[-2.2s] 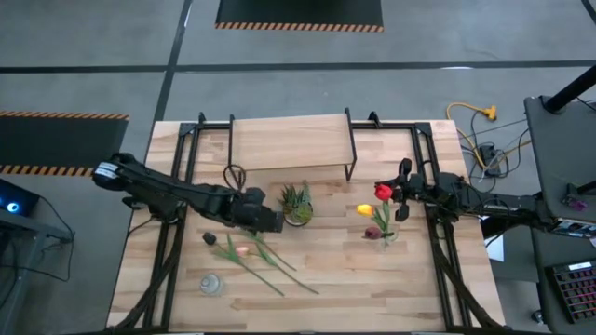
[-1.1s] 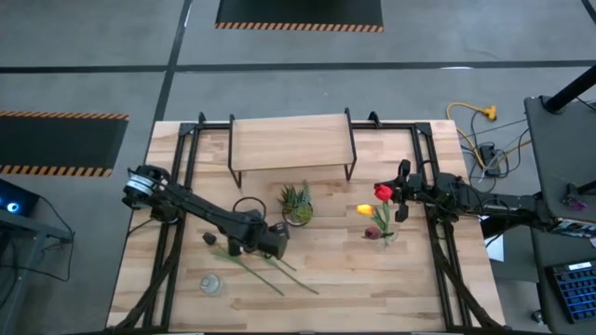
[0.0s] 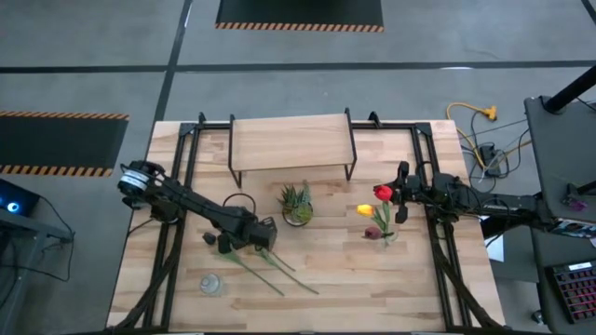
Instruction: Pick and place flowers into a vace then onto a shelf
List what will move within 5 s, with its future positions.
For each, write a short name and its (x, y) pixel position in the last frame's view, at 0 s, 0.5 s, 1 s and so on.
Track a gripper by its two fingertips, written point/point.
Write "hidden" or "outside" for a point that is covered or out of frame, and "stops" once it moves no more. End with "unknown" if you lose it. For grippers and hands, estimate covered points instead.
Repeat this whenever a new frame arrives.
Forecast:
white tulip: (261, 241) (260, 241) (258, 237) (264, 217) (263, 210) (246, 224) (223, 248) (204, 270) (198, 277) stops
pink tulip: (274, 267) (274, 267) (257, 279) (253, 282) stops
robot's left gripper: (249, 237)/(260, 233) (253, 230)/(258, 229) (256, 227)/(256, 227) (266, 210)/(266, 210) (266, 208)/(266, 208) (246, 230)/(246, 230) (221, 252)/(221, 252) (205, 273)/(205, 273) (199, 277)/(199, 277) stops

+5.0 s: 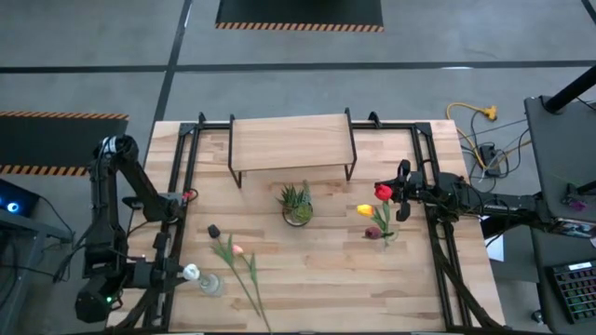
white tulip: (198, 276) (199, 276) (206, 264) (208, 263) (210, 267) stops
robot's left gripper: (196, 276)/(196, 276) (197, 275)/(197, 275) (207, 266)/(207, 266) (207, 268)/(207, 269) (207, 268)/(206, 273) (197, 278)/(194, 290) (202, 225)/(205, 237) (251, 190)/(256, 199) (278, 199)/(283, 206) (283, 227)/(288, 231) (280, 245)/(286, 248)

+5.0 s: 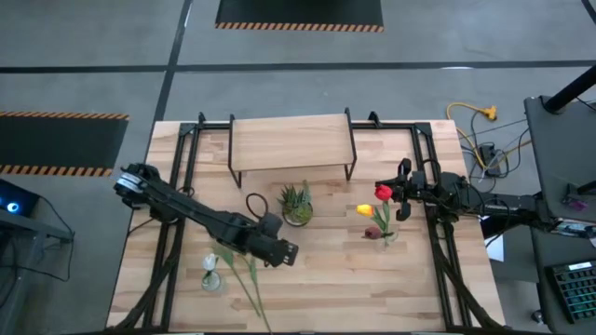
pink tulip: (253, 282) (253, 282) (253, 282) (253, 282) (253, 282) (249, 281) (255, 276) (275, 254) (266, 247) (252, 244) (246, 240)
robot's left gripper: (280, 245)/(286, 248) (267, 263)/(274, 266) (252, 268)/(260, 270) (247, 269)/(255, 270) (246, 269)/(253, 271) (253, 269)/(253, 269) (262, 260)/(262, 260) (277, 251)/(277, 251) (265, 245)/(265, 245) (249, 258)/(249, 258) (248, 254)/(248, 254)

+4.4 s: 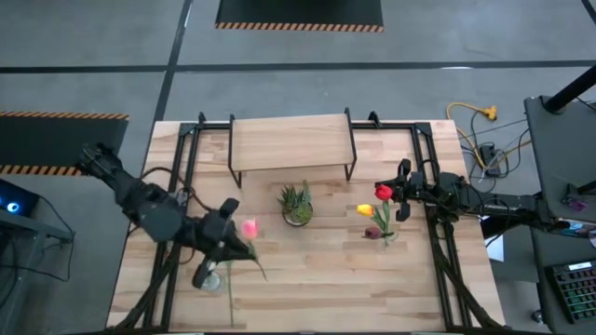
pink tulip: (253, 245) (247, 241) (241, 237) (237, 238) (230, 246) (219, 254) (215, 259) stops
robot's left gripper: (251, 255)/(251, 255) (249, 256)/(249, 256) (241, 246)/(241, 246) (239, 246)/(239, 246) (227, 261)/(227, 261) (213, 269)/(213, 269) stops

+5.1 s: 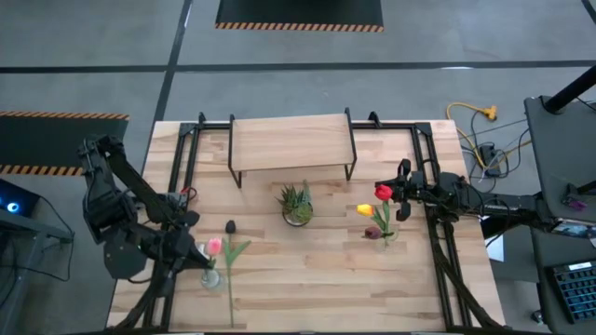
pink tulip: (213, 257) (220, 264) (219, 264) (216, 264) stops
robot's left gripper: (210, 266)/(210, 266) (217, 272)/(217, 272) (217, 279)/(217, 279) (214, 274)/(214, 275) (209, 271)/(208, 275) (199, 269)/(196, 273) (196, 271)/(194, 274) (187, 256)/(185, 259) (199, 203)/(199, 208) (228, 198)/(230, 206) (266, 193)/(273, 208)

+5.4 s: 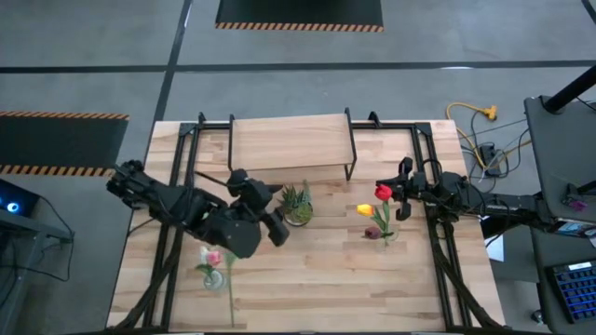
black tulip: (231, 264) (231, 264) (231, 264) (231, 264) (231, 264) (231, 264) (231, 265) (237, 265) (254, 263) (271, 277) (242, 295)
robot's left gripper: (280, 186)/(289, 198) (283, 190)/(292, 201) (282, 201)/(292, 209) (262, 222)/(272, 226) (239, 234)/(249, 236) (227, 242)/(238, 244) (228, 247)/(238, 248) (239, 245)/(240, 245) (266, 241)/(266, 241) (288, 263)/(288, 263) (243, 286)/(243, 286)

